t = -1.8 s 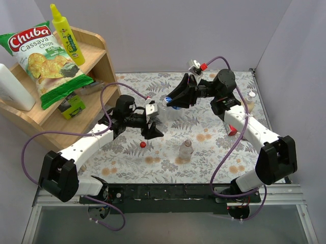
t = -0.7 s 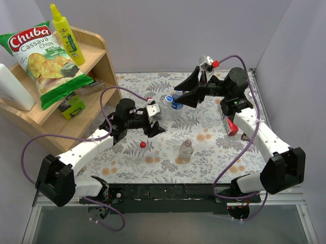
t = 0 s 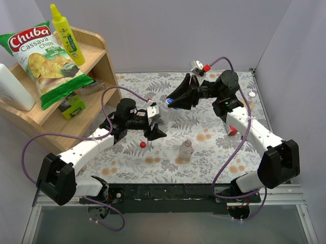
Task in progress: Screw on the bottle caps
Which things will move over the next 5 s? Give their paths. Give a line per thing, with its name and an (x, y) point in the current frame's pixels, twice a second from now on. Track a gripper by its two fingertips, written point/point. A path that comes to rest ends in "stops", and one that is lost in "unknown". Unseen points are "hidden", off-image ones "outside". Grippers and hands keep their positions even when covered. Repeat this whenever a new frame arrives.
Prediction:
large clear bottle: (163, 113) (165, 109) (190, 97) (205, 103) (210, 107) (210, 109) stops
blue bottle cap: (170, 101) (170, 97) (199, 80) (213, 85) (215, 91) (215, 93) (215, 94) stops
robot's left gripper: (165, 125)/(167, 135) (166, 120)/(170, 129) (152, 127)/(161, 142) (150, 129)/(159, 144) (150, 130)/(159, 145) (150, 130)/(159, 145) (150, 131)/(159, 145) (150, 131)/(159, 146) (150, 131)/(159, 146) (147, 132)/(156, 147) (151, 135)/(157, 151)
robot's right gripper: (168, 103)/(167, 97) (168, 98)/(168, 93) (196, 79)/(197, 75) (213, 87)/(215, 85) (213, 91)/(216, 88) (213, 95)/(216, 92) (213, 95)/(216, 92) (212, 98)/(217, 93) (213, 97)/(222, 87) (190, 146)/(189, 130) (183, 148)/(183, 142)

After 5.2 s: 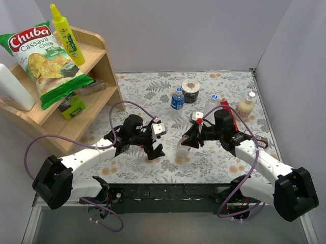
small clear bottle: (183, 148) (178, 136) (177, 134) (174, 129) (171, 124) (159, 111) (140, 90) (139, 93) (139, 96) (138, 98) (141, 103)
red bottle cap: (143, 145) (143, 145) hidden hidden (143, 145) (143, 145) (143, 145) (143, 145) (143, 145) (143, 146) (152, 142)
robot's left gripper: (160, 138)/(165, 155) (174, 131)/(182, 147) (176, 129)/(184, 143) (178, 132)/(184, 143) (178, 133)/(183, 143) (161, 119)/(166, 130) (144, 90)/(152, 100) (144, 96)/(151, 107) (144, 101)/(151, 111) (143, 102)/(150, 112) (145, 104)/(152, 115)
robot's right gripper: (181, 142)/(182, 136) (179, 123)/(182, 120) (178, 121)/(182, 119) (178, 121)/(181, 119) (177, 123)/(183, 116) (182, 113)/(184, 99) (156, 140)/(154, 131) (145, 146)/(144, 137) (144, 149)/(142, 141) (143, 148)/(142, 142) (151, 149)/(150, 145)

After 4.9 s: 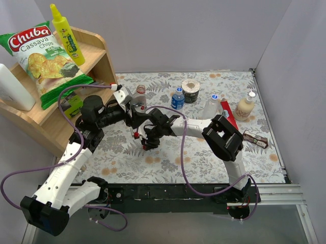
small clear bottle: (139, 100) (145, 111) (158, 147) (160, 144) (158, 143) (158, 142) (158, 141) (157, 138) (157, 135) stops
red bottle cap: (145, 147) (172, 128) (175, 123) (168, 135) (166, 136) (165, 134) (165, 132) (163, 127) (163, 125) (162, 125) hidden
robot's left gripper: (144, 104)/(151, 114) (149, 112)/(153, 124) (163, 145)/(163, 158) (165, 141)/(166, 154) (165, 138)/(166, 151) (164, 138)/(166, 151) (164, 136)/(166, 149) (162, 134)/(166, 145) (161, 134)/(166, 144) stops
robot's right gripper: (145, 149)/(144, 144) (171, 130)/(171, 124) (174, 126)/(173, 119) (168, 138)/(166, 132) (166, 139)/(163, 133) (165, 137)/(163, 131) (165, 136)/(163, 129) (163, 130)/(162, 124) (163, 128)/(163, 122) (161, 126)/(163, 121) (163, 137)/(165, 126)

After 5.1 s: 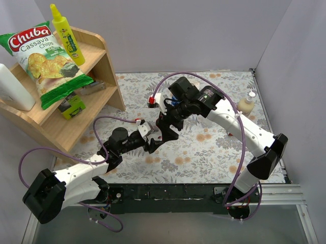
small clear bottle: (155, 135) (159, 143) (160, 148) (160, 148) (160, 148) (158, 146) (158, 144) (160, 146) stops
robot's left gripper: (159, 131)/(165, 141) (160, 141)/(163, 153) (162, 147)/(162, 159) (163, 147)/(163, 159) (163, 147)/(163, 159) (160, 145)/(162, 156) (157, 143)/(161, 153) (161, 149)/(162, 160) stops
robot's right gripper: (163, 140)/(165, 126) (180, 128)/(180, 110) (173, 145)/(166, 134) (171, 148)/(165, 140) (171, 147)/(166, 141) (168, 142)/(166, 136) (165, 135)/(165, 131) (177, 133)/(176, 119) (176, 149)/(168, 135) (173, 148)/(168, 141) (170, 144)/(169, 141)

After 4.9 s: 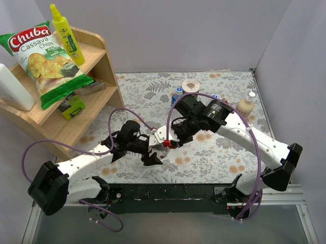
small clear bottle: (160, 151) (159, 145) (157, 144) (158, 143) (160, 146) (162, 146) (162, 145) (161, 143) (160, 138) (159, 137) (170, 135)
red bottle cap: (170, 145) (167, 137) (165, 135) (166, 135) (167, 140) (169, 140) (170, 138) (168, 134) (166, 128) (165, 126) (174, 124)
robot's left gripper: (163, 151)/(163, 162) (161, 145)/(164, 155) (157, 145)/(162, 155) (160, 142)/(164, 153) (164, 146)/(165, 158) (167, 147)/(167, 159) (168, 145)/(168, 157) (167, 144)/(168, 155) (165, 137)/(169, 148) (164, 136)/(169, 146) (159, 137)/(165, 154)
robot's right gripper: (171, 145)/(170, 143) (166, 135)/(167, 132) (164, 136)/(165, 133) (160, 139)/(163, 128) (174, 140)/(170, 122) (171, 144)/(165, 130) (170, 143)/(165, 133) (167, 138)/(165, 133) (164, 131)/(163, 126) (162, 130)/(162, 125) (172, 130)/(173, 125)

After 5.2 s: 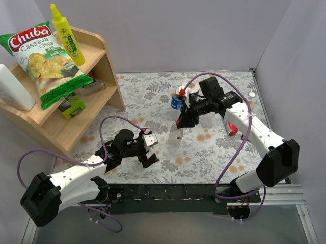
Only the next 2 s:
small clear bottle: (175, 134) (180, 134) (183, 135) stops
red bottle cap: (179, 123) (183, 123) (185, 126) stops
robot's left gripper: (153, 142)/(159, 159) (149, 144)/(156, 160) (149, 144)/(156, 161) (149, 144)/(156, 161) (149, 105)/(163, 118)
robot's right gripper: (177, 126)/(177, 121) (182, 128)/(183, 123) (183, 131)/(184, 123) (183, 132)/(186, 118) (188, 91)/(202, 80)

